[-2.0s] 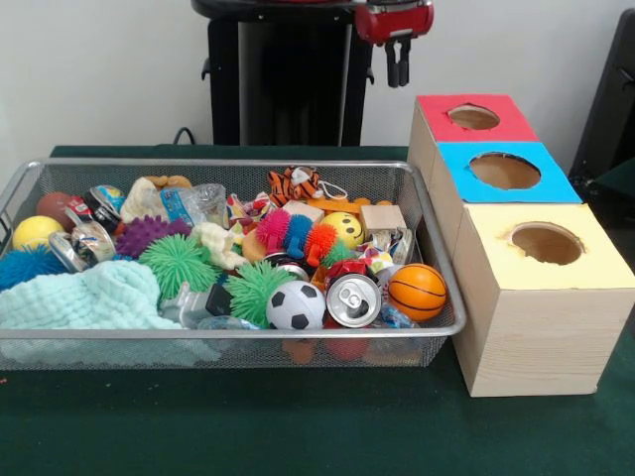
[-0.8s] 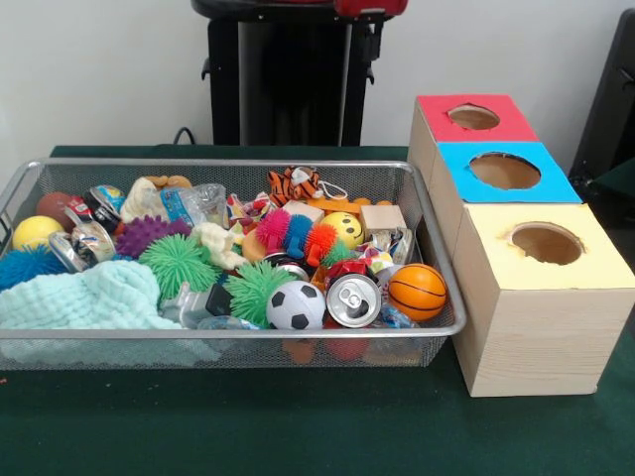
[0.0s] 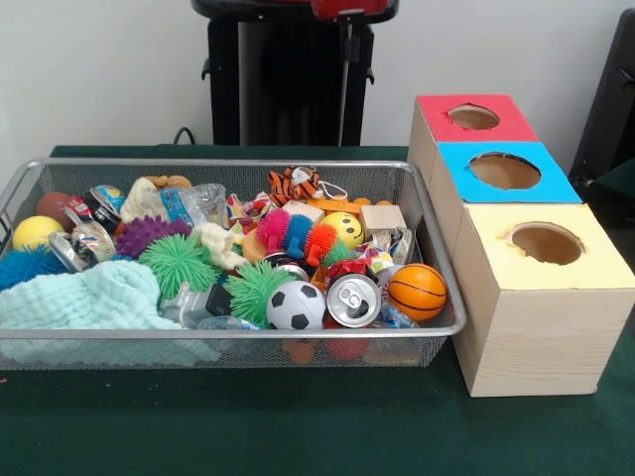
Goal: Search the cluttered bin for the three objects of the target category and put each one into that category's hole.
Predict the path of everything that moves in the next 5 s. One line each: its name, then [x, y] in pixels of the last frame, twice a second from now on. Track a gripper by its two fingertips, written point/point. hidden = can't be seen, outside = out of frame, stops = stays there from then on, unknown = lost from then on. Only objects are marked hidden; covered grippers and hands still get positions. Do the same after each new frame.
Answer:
gripper: [350, 58]/[350, 58] [353, 66]/[353, 66] [361, 76]/[361, 76] [356, 84]/[356, 84] [345, 84]/[345, 84] [323, 87]/[323, 87] [338, 87]/[338, 87] [358, 90]/[358, 90] [364, 94]/[364, 94] [354, 90]/[354, 90] [324, 89]/[324, 89]

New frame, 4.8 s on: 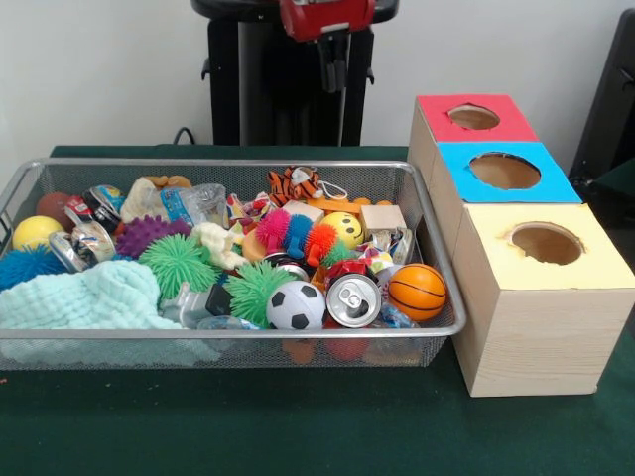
gripper: [337, 88]/[337, 88] [318, 89]/[318, 89] [333, 90]/[333, 90] [352, 98]/[352, 98] [367, 110]/[367, 110] [371, 117]/[371, 117] [392, 118]/[392, 118] [446, 117]/[446, 117] [465, 122]/[465, 122] [417, 125]/[417, 125] [278, 123]/[278, 123]

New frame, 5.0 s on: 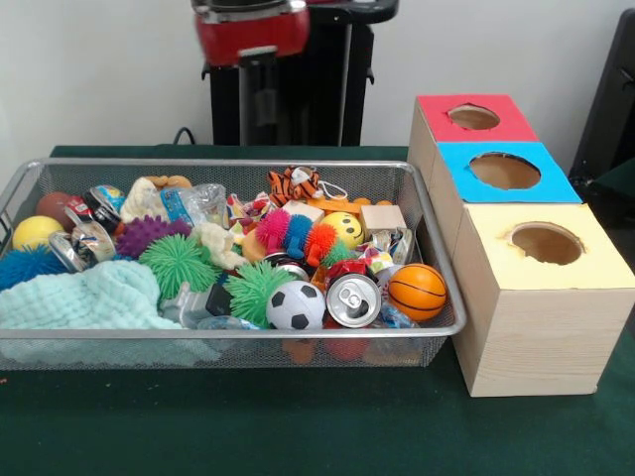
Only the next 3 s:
gripper: [276, 123]/[276, 123] [214, 113]/[214, 113] [229, 111]/[229, 111] [237, 109]/[237, 109] [245, 118]/[245, 118] [258, 125]/[258, 125] [258, 136]/[258, 136]

